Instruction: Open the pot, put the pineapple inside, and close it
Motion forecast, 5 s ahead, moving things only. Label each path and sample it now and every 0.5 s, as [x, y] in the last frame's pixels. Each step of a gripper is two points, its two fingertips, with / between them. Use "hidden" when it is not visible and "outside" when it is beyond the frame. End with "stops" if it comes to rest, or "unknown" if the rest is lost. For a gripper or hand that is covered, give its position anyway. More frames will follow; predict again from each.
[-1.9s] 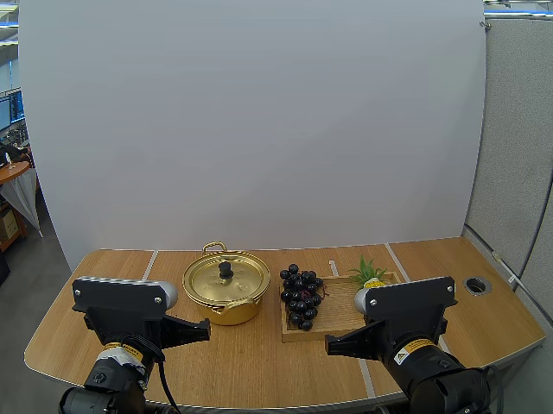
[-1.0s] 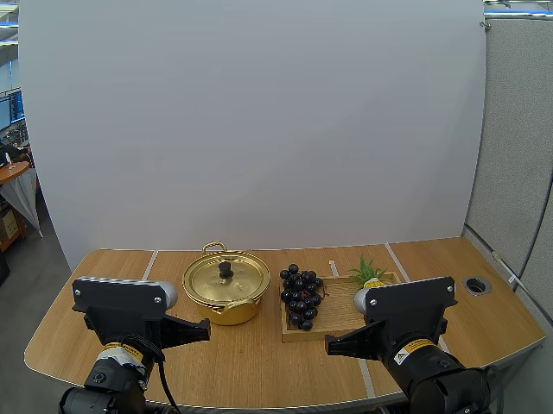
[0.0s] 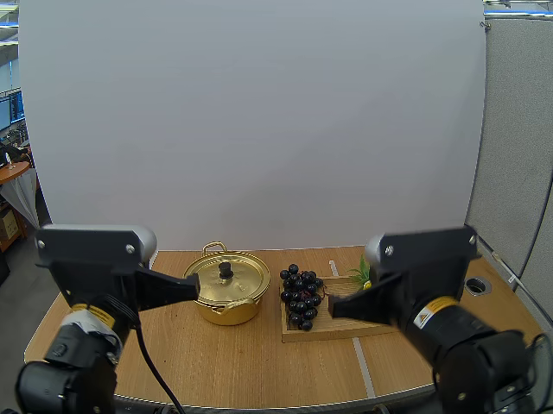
left gripper: [133, 245]/[139, 245] [126, 216]/[133, 216] [139, 216]/[146, 216] [152, 215]/[161, 215] [145, 225]/[185, 232] [163, 246]/[205, 261] [195, 251]/[230, 267] [208, 236]/[238, 246] [212, 263]/[240, 262] [219, 272]/[235, 268] [217, 264]/[230, 262]
right gripper: [380, 263]/[386, 263] [387, 242]/[393, 242] [388, 243]/[395, 242] [377, 245]/[393, 244] [359, 246]/[412, 243] stops

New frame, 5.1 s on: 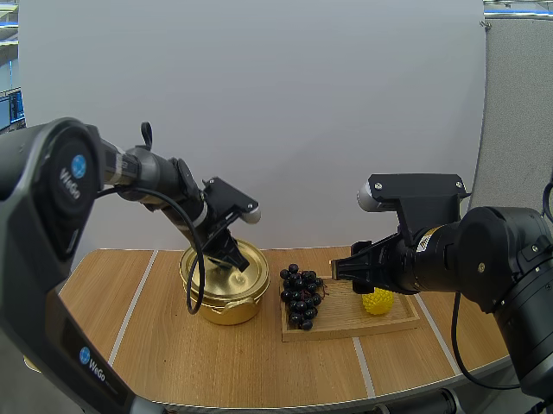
gold pot lid with black knob: [224, 269] [209, 175] [195, 82] [182, 5] stops
left gripper: [217, 263]/[229, 261] [201, 170]/[214, 170] [184, 76]/[199, 78] [170, 1]/[186, 3] stops
right gripper: [356, 246]/[415, 243] [359, 244]/[418, 241] [362, 242]/[421, 238] [367, 237]/[425, 234] [356, 250]/[407, 247] [360, 261]/[407, 256] [358, 279]/[400, 273] [355, 283]/[396, 278] [356, 296]/[395, 291] stops

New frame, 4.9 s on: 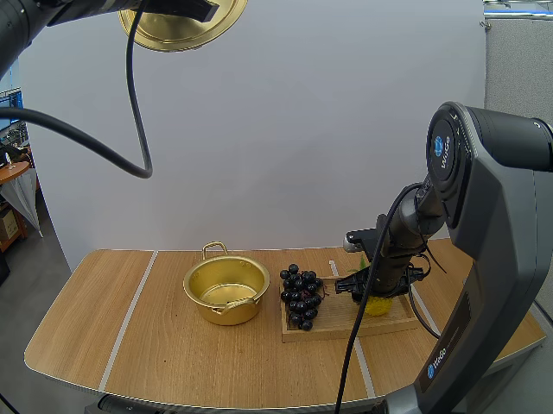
yellow toy pineapple: [374, 291] [371, 280] [340, 235] [257, 217] [230, 238] [223, 267] [230, 283] [233, 289] stops
right gripper: [359, 297]/[391, 292] [355, 287]/[388, 282] [325, 246]/[360, 239] [245, 232]/[282, 222] [218, 253]/[253, 243] [211, 278]/[244, 270] [220, 292]/[251, 283] [224, 298]/[254, 288] [221, 300]/[255, 289] [218, 278]/[257, 266] [221, 249]/[267, 235]

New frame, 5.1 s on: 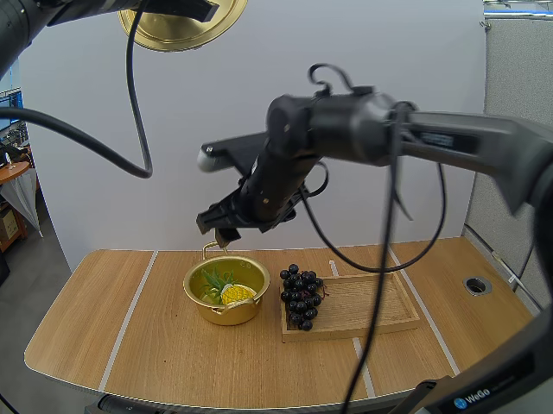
gold pot lid with black knob: [181, 4] [181, 4] [181, 4] [181, 4] [181, 4] [189, 5] [205, 83] [207, 186] [214, 227] [223, 250] [222, 259]
left gripper: [169, 1]/[185, 3] [169, 1]/[185, 3] [169, 1]/[185, 3] [169, 1]/[185, 3] [169, 1]/[185, 3] [177, 1]/[193, 3] [191, 71]/[208, 74] [195, 174]/[210, 176] [205, 217]/[219, 219] [216, 240]/[229, 241] [215, 250]/[227, 251]
right gripper: [222, 244]/[270, 229] [251, 231]/[313, 212] [293, 263]/[358, 242] [334, 294]/[403, 271] [343, 302]/[414, 279] stops

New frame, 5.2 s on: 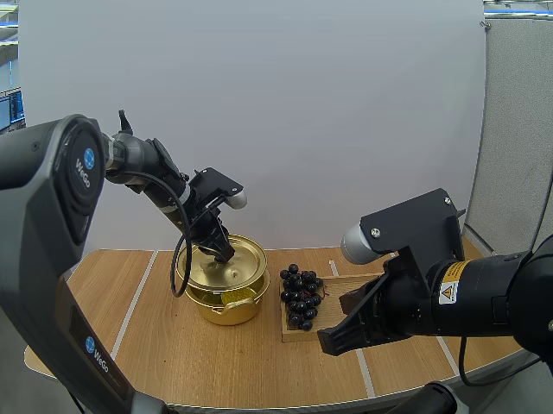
gold pot lid with black knob: [221, 263] [223, 272] [225, 277] stops
left gripper: [214, 254]/[226, 254] [216, 263]/[229, 264] [218, 269]/[230, 270] [218, 270]/[234, 271] [211, 268]/[241, 268] [197, 243]/[230, 245] [166, 196]/[213, 205] [143, 169]/[196, 183] [137, 174]/[167, 181] [131, 179]/[142, 179] [128, 196]/[135, 196]
right gripper: [343, 302]/[414, 279] [343, 302]/[414, 279] [343, 302]/[414, 279] [343, 302]/[414, 279] [343, 302]/[414, 279] [343, 302]/[414, 279] [343, 303]/[414, 279] [347, 295]/[413, 274] [356, 274]/[411, 261] [374, 240]/[411, 235] [406, 200]/[414, 200]

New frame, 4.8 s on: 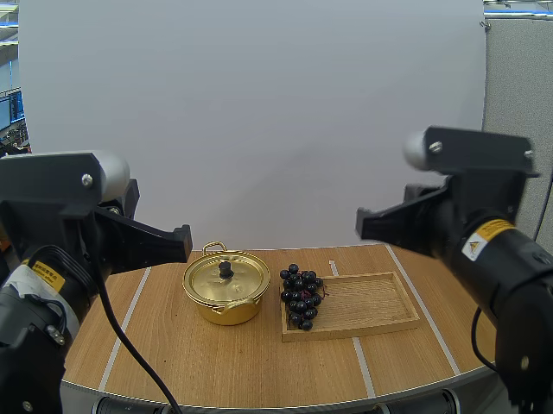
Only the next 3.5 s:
left gripper: [127, 182]/[134, 182] [129, 216]/[136, 216] [149, 267]/[155, 267] [159, 294]/[164, 294] stops
right gripper: [408, 188]/[416, 188] [404, 217]/[410, 217] [387, 286]/[392, 286] [381, 300]/[386, 300] stops

